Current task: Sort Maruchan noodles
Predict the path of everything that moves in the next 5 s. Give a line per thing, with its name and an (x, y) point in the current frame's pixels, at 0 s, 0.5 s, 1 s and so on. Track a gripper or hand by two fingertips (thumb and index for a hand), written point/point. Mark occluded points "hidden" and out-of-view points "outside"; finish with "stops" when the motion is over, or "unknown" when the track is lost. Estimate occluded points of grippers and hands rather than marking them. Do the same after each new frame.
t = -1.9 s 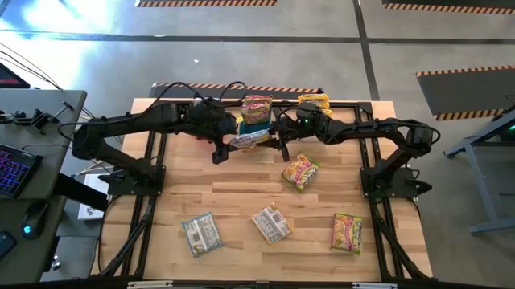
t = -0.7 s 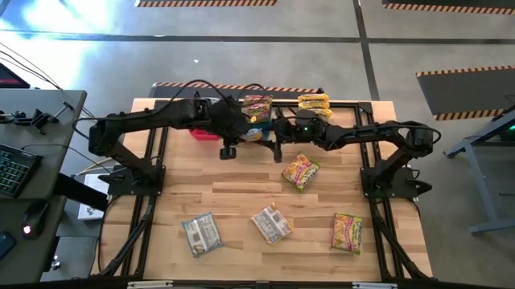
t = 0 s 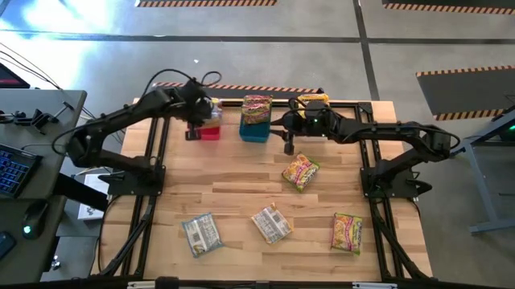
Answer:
hand on the left: outside (158, 279)/(163, 283) (159, 277)/(165, 281) (161, 274)/(167, 280) (164, 271)/(169, 278) (166, 269)/(171, 276) outside outside outside outside outside
robot's left gripper: (203, 117)/(203, 121) (204, 112)/(204, 116) (208, 112)/(208, 116) (212, 111)/(212, 114) (214, 112)/(214, 116) (211, 113)/(212, 119) (208, 108)/(209, 116) (207, 103)/(208, 109) (220, 107)/(220, 108) (229, 129)/(229, 129) (235, 147)/(235, 147)
robot's right gripper: (267, 129)/(267, 125) (267, 129)/(267, 128) (267, 130)/(267, 129) (266, 131)/(267, 130) (266, 131)/(266, 130) (266, 131)/(266, 130) (266, 131)/(267, 130) (267, 131)/(267, 130) (269, 130)/(269, 130) (274, 137)/(274, 137) (302, 159)/(302, 159)

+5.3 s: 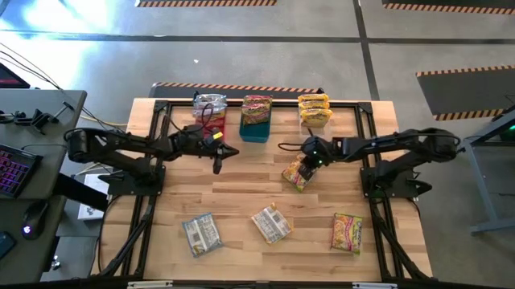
pink and green noodle packet: (300, 172) (290, 177) (289, 177) (278, 176) (270, 178) (264, 182) (262, 185) (261, 179) (256, 167) (256, 160) (258, 142)
robot's left gripper: (239, 153)/(239, 153) (242, 153)/(242, 153) (243, 155)/(243, 156) (243, 155)/(243, 156) (247, 159)/(247, 160) (255, 164)/(258, 170) (262, 171)/(263, 174) (263, 170)/(263, 170) (258, 158)/(258, 158) (256, 154)/(256, 154) (239, 139)/(240, 141)
robot's right gripper: (301, 162)/(301, 162) (282, 170)/(282, 170) (297, 181)/(304, 177) (287, 176)/(296, 173) (267, 177)/(268, 172) (265, 176)/(265, 171) (268, 175)/(268, 171) (274, 179)/(276, 173) (256, 170)/(260, 162) (253, 167)/(256, 160) (254, 147)/(255, 143)

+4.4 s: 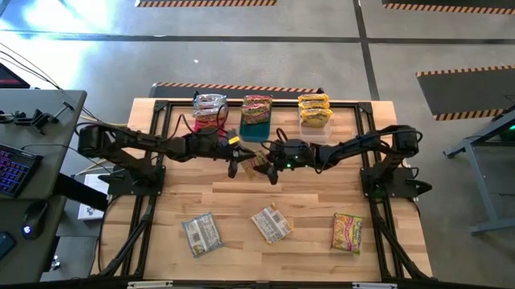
pink and green noodle packet: (255, 164) (258, 146) (254, 124) (250, 114) (249, 114) (251, 117) (254, 119) stops
hand on the right: outside outside (280, 287)/(284, 281) (275, 283)/(278, 276) (273, 279)/(275, 273) (276, 274)/(277, 268) (274, 273)/(277, 265) (270, 274)/(277, 266) outside outside outside
robot's left gripper: (256, 155)/(256, 155) (244, 141)/(244, 143) (230, 147)/(230, 148) (227, 149)/(227, 149) (227, 149)/(227, 149) (227, 148)/(227, 148) (227, 148)/(227, 148) (227, 148)/(227, 148) (227, 150)/(227, 150) (227, 154)/(227, 154) (239, 175)/(239, 177)
robot's right gripper: (253, 168)/(256, 160) (254, 152)/(255, 149) (260, 124)/(260, 120) (255, 119)/(254, 115) (254, 119)/(254, 115) (253, 120)/(253, 117) (257, 121)/(257, 114) (254, 116)/(255, 107) (260, 109)/(261, 103) (259, 127)/(259, 127) (277, 150)/(277, 150)

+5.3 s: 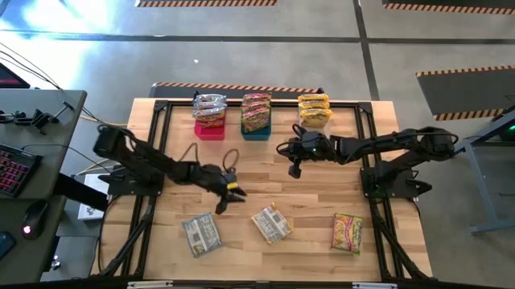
yellow and white noodle packet: (272, 223) (272, 223) (275, 223) (278, 215) (279, 200) (281, 185) (281, 184) (281, 182) (275, 161) (303, 128) (316, 119)
robot's left gripper: (247, 197)/(246, 201) (253, 215)/(251, 223) (259, 219)/(259, 221) (265, 209)/(265, 209) (275, 189)/(275, 189) (276, 183)/(276, 183) (277, 182)/(277, 182) (275, 181)/(275, 181) (257, 167)/(257, 172) (250, 159)/(251, 162) (250, 160)/(250, 161)
robot's right gripper: (278, 152)/(278, 152) (277, 152)/(277, 152) (276, 157)/(276, 157) (287, 171)/(287, 164) (289, 183)/(293, 170) (281, 190)/(285, 177) (275, 187)/(279, 177) (276, 184)/(277, 180) (281, 168)/(282, 164) (309, 130)/(309, 125) (315, 124)/(315, 119)

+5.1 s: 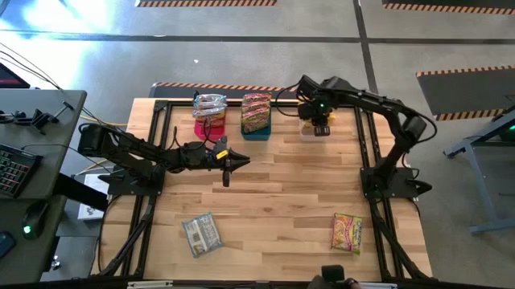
blue and white noodle packet: (202, 234) (202, 234) (202, 234) (202, 234) (202, 234) (202, 234) (202, 234) (199, 213) (197, 200) stops
hand on the right: (348, 287)/(352, 281) (339, 283)/(343, 276) outside outside outside outside outside outside outside outside outside
robot's left gripper: (250, 160)/(250, 161) (250, 160)/(250, 162) (250, 160)/(250, 162) (250, 160)/(250, 162) (246, 172)/(246, 173) (215, 208)/(216, 212) (205, 228)/(206, 232) (203, 202)/(203, 202) (206, 201)/(208, 210) (206, 206)/(206, 207) (211, 211)/(211, 215)
robot's right gripper: (315, 124)/(315, 119) (310, 125)/(309, 121) (309, 129)/(309, 121) (312, 122)/(313, 112) (306, 125)/(308, 119) (296, 143)/(296, 142) stops

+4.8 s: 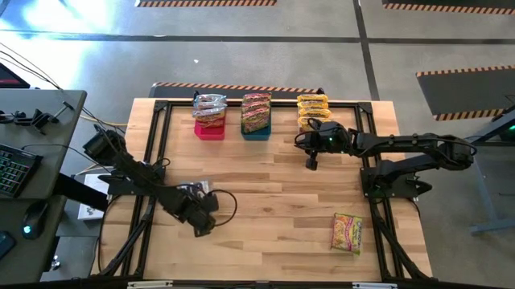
blue and white noodle packet: (196, 200) (196, 200) (197, 200) (198, 201) (200, 198) (204, 196) (210, 195) (214, 196) (219, 195) (224, 190) (224, 183)
robot's left gripper: (208, 209)/(208, 211) (212, 208)/(210, 218) (210, 213)/(210, 216) (210, 215)/(210, 215) (215, 204)/(215, 204) (218, 197)/(218, 197) (225, 187)/(225, 187) (229, 187)/(229, 187) (231, 188)/(231, 188) (228, 181)/(228, 181) (217, 178)/(219, 182)
robot's right gripper: (294, 145)/(294, 144) (294, 146)/(294, 145) (294, 147)/(294, 146) (293, 148)/(293, 148) (282, 166)/(281, 162) (251, 190)/(248, 179) (230, 192)/(226, 181) (223, 196)/(218, 184) (228, 202)/(220, 192) (230, 198)/(225, 192) (235, 185)/(232, 181)

